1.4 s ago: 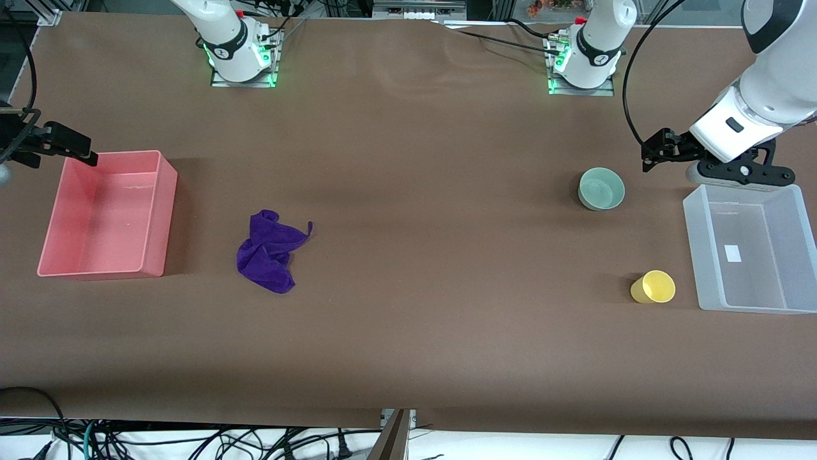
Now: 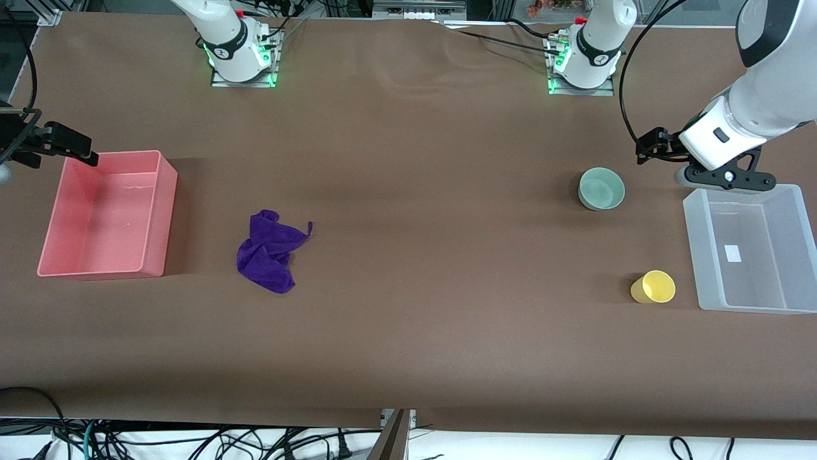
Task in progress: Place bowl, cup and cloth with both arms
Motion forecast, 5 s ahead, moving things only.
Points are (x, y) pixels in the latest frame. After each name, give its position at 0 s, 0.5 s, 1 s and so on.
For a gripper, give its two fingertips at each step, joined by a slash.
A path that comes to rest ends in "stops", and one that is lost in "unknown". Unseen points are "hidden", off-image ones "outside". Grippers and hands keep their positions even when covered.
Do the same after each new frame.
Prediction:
green bowl: (601, 189) (601, 189) (601, 189) (601, 189) (599, 193) (647, 186) (733, 193) (762, 224) (743, 235) stops
purple cloth: (271, 252) (271, 252) (271, 252) (271, 252) (271, 252) (269, 253) (247, 258) (159, 222) (102, 201) (97, 201) (112, 207)
robot's left gripper: (641, 159)/(688, 165) (624, 171)/(665, 175) (605, 187)/(638, 194) (603, 198)/(625, 211) (614, 205)/(616, 207) (659, 200)/(660, 200) (755, 209)/(757, 209) (785, 238)/(786, 239) (755, 247)/(760, 251) (746, 240)/(773, 263) (679, 255)/(714, 265)
robot's right gripper: (41, 163)/(94, 161) (55, 173)/(105, 171) (142, 237)/(182, 234) (203, 252)/(237, 249) (236, 258)/(268, 256) (248, 259)/(264, 258) (233, 265)/(235, 265) (129, 221)/(131, 220) (56, 195)/(58, 195) (92, 206)/(94, 205) (68, 215)/(93, 208)

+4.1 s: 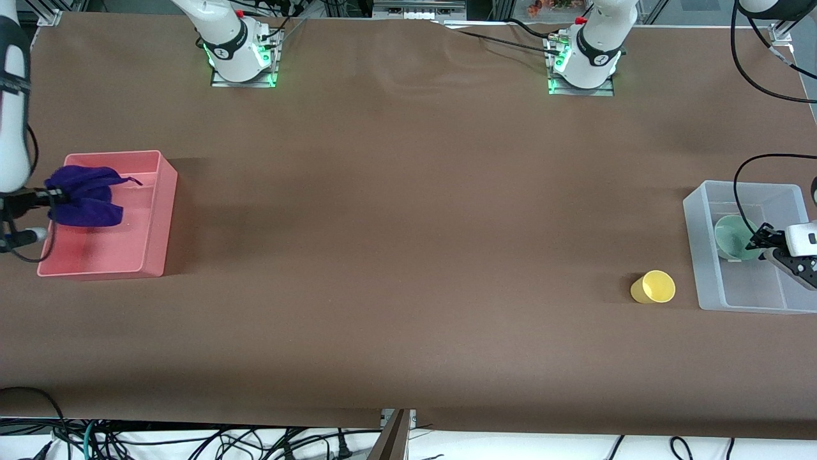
yellow cup: (652, 287) (652, 287) (652, 287) (652, 287) (653, 284) (688, 260) (737, 233) stops
purple cloth: (87, 195) (101, 202) (116, 209) (128, 215) stops
robot's left gripper: (750, 246)/(761, 254) (734, 240)/(768, 266) (673, 261)/(707, 268) (657, 285)/(684, 288) (660, 289)/(662, 289) (689, 259)/(691, 259) (773, 231)/(774, 231) (765, 231)/(766, 231) (764, 231)/(765, 231) (755, 232)/(775, 238) (738, 223)/(782, 238)
robot's right gripper: (66, 199)/(68, 198) (93, 206)/(98, 205) (57, 214)/(90, 204) (51, 197)/(97, 179) (39, 197)/(90, 187) (10, 177)/(67, 169) (22, 169)/(78, 163) (24, 169)/(80, 163) (25, 169)/(81, 164) stops

